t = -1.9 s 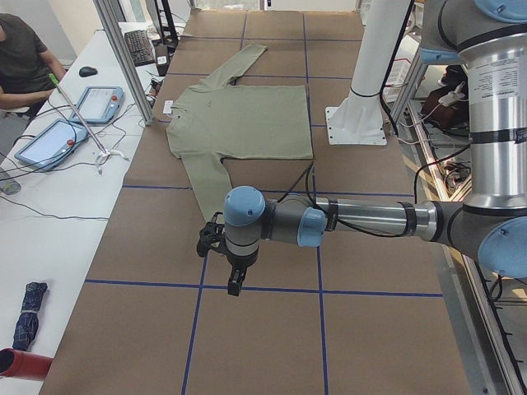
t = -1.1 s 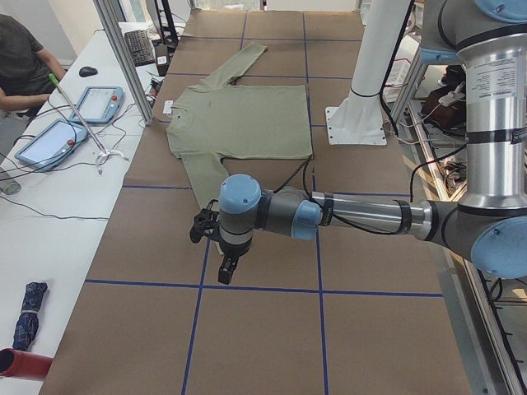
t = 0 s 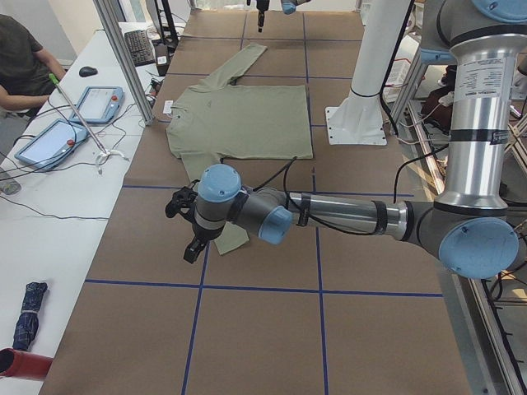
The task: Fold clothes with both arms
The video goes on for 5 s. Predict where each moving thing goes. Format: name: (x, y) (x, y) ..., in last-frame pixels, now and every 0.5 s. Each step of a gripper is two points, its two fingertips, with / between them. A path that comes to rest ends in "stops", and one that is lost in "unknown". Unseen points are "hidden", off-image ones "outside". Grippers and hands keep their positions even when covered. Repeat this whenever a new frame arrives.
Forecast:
robot's left gripper: (193, 258)/(211, 234) (193, 257)/(210, 233) (192, 256)/(210, 232) (192, 254)/(210, 231) (191, 254)/(209, 230) (191, 252)/(209, 229) (191, 252)/(209, 228) (191, 250)/(209, 227) (190, 249)/(208, 226) stops
robot's right gripper: (261, 31)/(260, 25) (258, 41)/(258, 35) (258, 46)/(258, 40) (258, 48)/(258, 42) (258, 49)/(258, 44) (258, 48)/(258, 47) (256, 47)/(256, 47) (246, 46)/(246, 46) (223, 48)/(223, 48) (212, 61)/(212, 61) (218, 88)/(218, 88)

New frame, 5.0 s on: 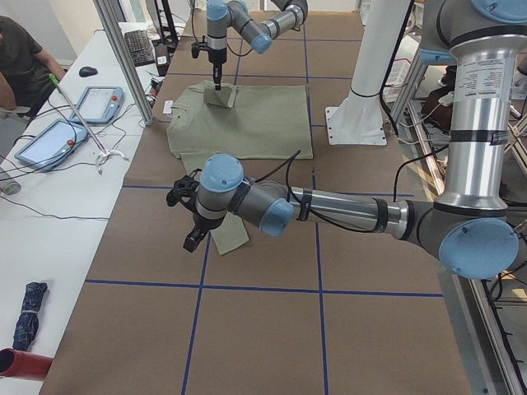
robot's left gripper: (193, 246)/(211, 223) (194, 247)/(212, 224) (194, 247)/(212, 224) (194, 247)/(212, 224) (194, 244)/(210, 220) (205, 224)/(215, 201) (227, 215)/(229, 193) (230, 236)/(230, 214) (231, 251)/(231, 230) (232, 254)/(232, 233) (234, 256)/(234, 235)
robot's right gripper: (218, 88)/(218, 88) (227, 105)/(227, 105) (224, 113)/(224, 113) (221, 123)/(221, 119) (224, 123)/(226, 114) (230, 95)/(234, 85) (233, 70)/(237, 61) (242, 57)/(243, 48) (245, 49)/(246, 40) stops

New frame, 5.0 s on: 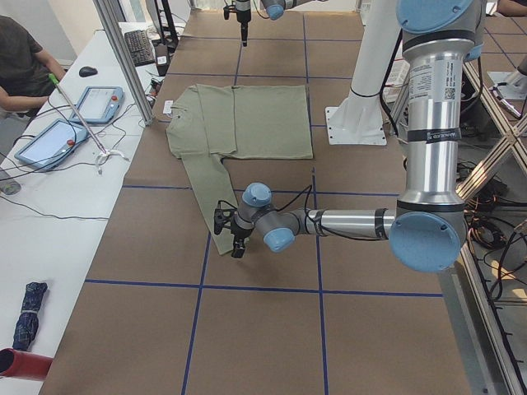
olive green long-sleeve shirt: (232, 135) (232, 135) (232, 135) (232, 135) (232, 133) (233, 129) (234, 126) (235, 123) stops
robot's left gripper: (234, 256)/(234, 235) (236, 257)/(235, 238) (236, 252)/(235, 239) (234, 241)/(234, 239) (235, 222)/(235, 222) (217, 176)/(217, 175) (206, 116)/(206, 116) (227, 75)/(227, 74) (234, 76)/(235, 76) (248, 77)/(248, 71) (247, 83)/(249, 68)
robot's right gripper: (246, 47)/(247, 38) (246, 47)/(247, 38) (246, 46)/(247, 38) (246, 46)/(246, 38) (246, 44)/(247, 36) (251, 40)/(252, 31) (257, 35)/(258, 27) stops

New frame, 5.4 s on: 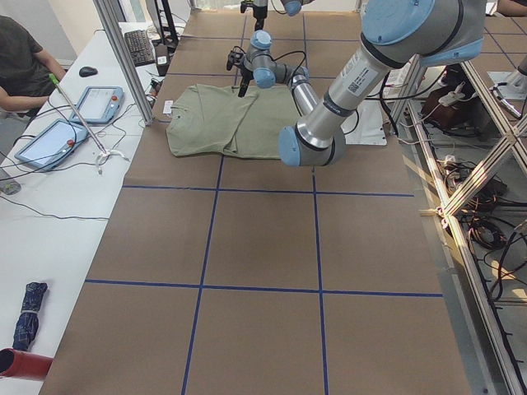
robot's left gripper: (240, 95)/(244, 81) (247, 109)/(255, 95) (252, 118)/(260, 103) (253, 118)/(261, 103) (253, 118)/(261, 103) (253, 118)/(261, 103) (253, 118)/(261, 104) (268, 128)/(272, 112) (301, 143)/(299, 129) (309, 154)/(307, 140) (309, 158)/(307, 146)
robot's right gripper: (258, 42)/(260, 35) (278, 67)/(281, 59) (299, 83)/(301, 74) (303, 89)/(304, 80) (302, 93)/(304, 84) (303, 92)/(303, 87) (303, 89)/(303, 88) (301, 85)/(301, 85) (298, 82)/(298, 82) stops

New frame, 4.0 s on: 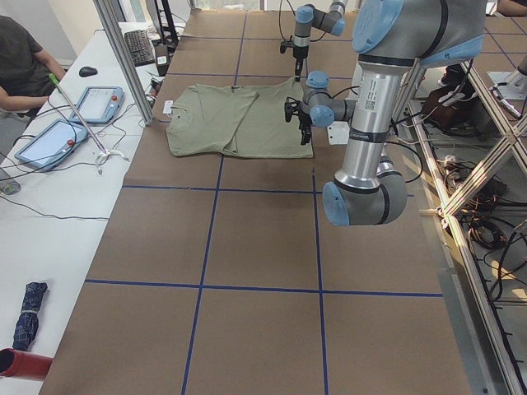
olive green long-sleeve shirt: (237, 120) (237, 120) (237, 120) (237, 120) (238, 119) (238, 119) (245, 116) (258, 114) (264, 114) (253, 116) (251, 116)
robot's left gripper: (301, 143)/(299, 129) (309, 154)/(307, 140) (309, 158)/(307, 146) (309, 160)/(307, 151) (309, 157)/(308, 152) (309, 149)/(309, 148) (316, 135)/(316, 135) (342, 122)/(342, 121) (331, 117)/(331, 117) (285, 118)/(285, 118) (253, 122)/(253, 121)
robot's right gripper: (298, 82)/(298, 82) (297, 81)/(297, 81) (296, 81)/(296, 80) (296, 81)/(296, 80) (296, 80)/(296, 80) (295, 78)/(295, 78) (304, 66)/(304, 66) (323, 54)/(324, 53) (308, 52)/(308, 51) (278, 50)/(279, 50) (253, 58)/(253, 58)

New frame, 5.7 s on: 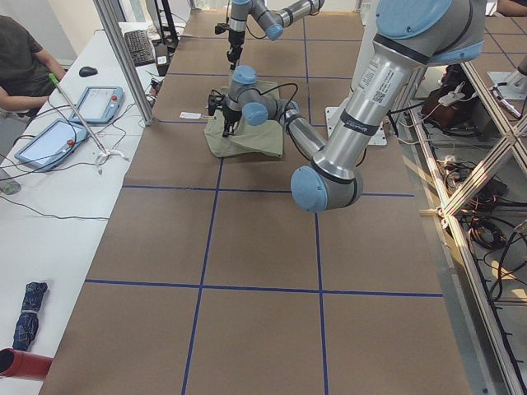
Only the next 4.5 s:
olive green long-sleeve shirt: (244, 118) (243, 118) (242, 118) (241, 119) (241, 119) (241, 120) (241, 120) (242, 119) (243, 118) (260, 108)
robot's left gripper: (224, 138)/(224, 137) (214, 141)/(214, 140) (209, 146)/(209, 146) (210, 144)/(210, 144) (211, 145)/(210, 136) (215, 137)/(215, 121) (218, 133)/(219, 116) stops
robot's right gripper: (232, 71)/(233, 71) (229, 73)/(230, 73) (222, 72)/(222, 72) (220, 75)/(220, 75) (220, 78)/(224, 75) (241, 77)/(247, 72) (262, 86)/(268, 79) (267, 87)/(269, 84) (276, 81)/(276, 81) (306, 76)/(306, 76)

